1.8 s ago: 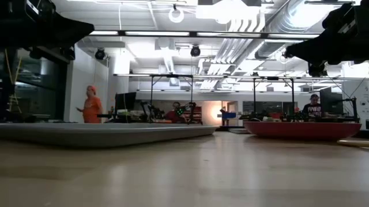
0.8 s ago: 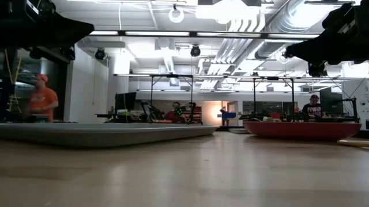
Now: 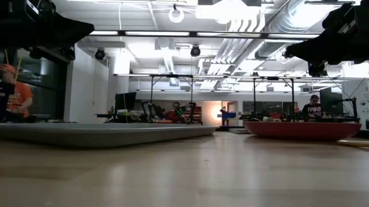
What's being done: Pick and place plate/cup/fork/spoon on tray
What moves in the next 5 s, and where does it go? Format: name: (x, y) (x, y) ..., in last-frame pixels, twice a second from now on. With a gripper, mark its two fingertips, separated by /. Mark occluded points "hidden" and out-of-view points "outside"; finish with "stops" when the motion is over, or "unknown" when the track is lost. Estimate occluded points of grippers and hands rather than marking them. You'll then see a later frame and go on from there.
red plate: (302, 131) (302, 131) (302, 131) (302, 131) (302, 131) (302, 131) (302, 131) (302, 131) (291, 121) (239, 93) (168, 108)
right gripper: (287, 49)/(287, 52) (287, 49)/(287, 52) (286, 49)/(286, 53) (285, 50)/(285, 53) (293, 20)/(294, 22) (276, 16)/(278, 18) (259, 58)/(264, 60) (255, 112)/(265, 112) (258, 127)/(263, 120) (224, 81)/(227, 76) (166, 107)/(170, 101)

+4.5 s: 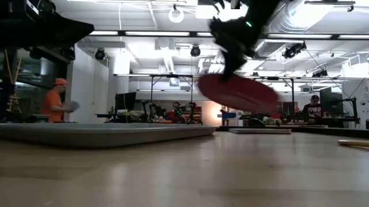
red plate: (239, 93) (168, 108) (139, 117) (137, 123) stops
right gripper: (224, 81)/(227, 76) (166, 107)/(170, 101) (142, 121)/(146, 116) (147, 125)/(151, 120) (181, 115)/(184, 112) (214, 105)/(216, 104) (276, 108)/(283, 110) (356, 117)/(363, 114) (364, 127)/(367, 126) (368, 136)/(368, 136) (368, 143)/(368, 141)

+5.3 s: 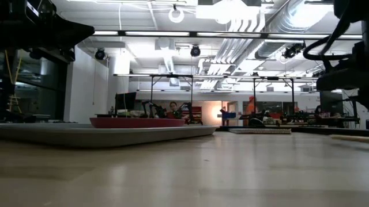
knife with wooden handle: (357, 139) (325, 103) (200, 78) (118, 87) (97, 107) (100, 112) (104, 125) (115, 127) (120, 128) stops
right gripper: (368, 140)/(368, 139) (315, 105)/(319, 103) (189, 76)/(193, 76) (119, 93)/(124, 95) (97, 115)/(102, 116) (98, 116)/(104, 118) (102, 114)/(114, 117) (129, 118)/(135, 119) (154, 123)/(156, 122) (168, 109)/(171, 108) (152, 88)/(156, 89)

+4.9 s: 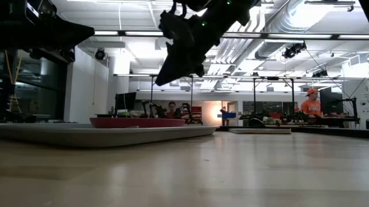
right gripper: (156, 83)/(159, 85) (138, 105)/(142, 106) (135, 120)/(139, 121) (131, 127)/(135, 127) (134, 122)/(137, 123) (141, 124)/(145, 124) (146, 128)/(150, 128) (138, 128)/(142, 128) (131, 125)/(135, 126) (131, 121)/(134, 123) (126, 118)/(130, 120)

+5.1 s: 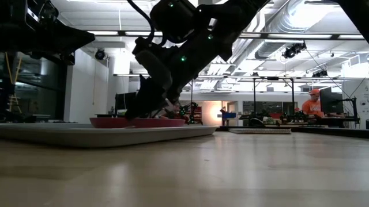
metal fork with red-tipped handle: hidden hidden hidden hidden hidden hidden hidden hidden hidden (341, 127) (285, 88)
right gripper: (125, 117)/(129, 120) (132, 120)/(135, 122) (132, 128)/(136, 128) (130, 126)/(134, 127) (185, 121)/(189, 121) (292, 124)/(294, 124) (368, 125)/(368, 125) outside outside (341, 127)/(342, 126) (270, 87)/(274, 88)

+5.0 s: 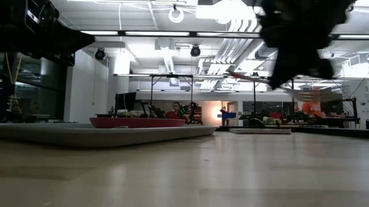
metal fork with red-tipped handle: (285, 88) (184, 93) (105, 82) (76, 103) hidden (114, 127) stops
right gripper: (270, 87)/(274, 88) (178, 91)/(181, 93) (99, 83)/(104, 87) (80, 113)/(87, 118) (87, 111)/(99, 116) (113, 94)/(119, 97) (134, 104)/(138, 106) (135, 116)/(138, 117) (127, 125)/(131, 126) (115, 112)/(119, 114) (128, 114)/(131, 116)

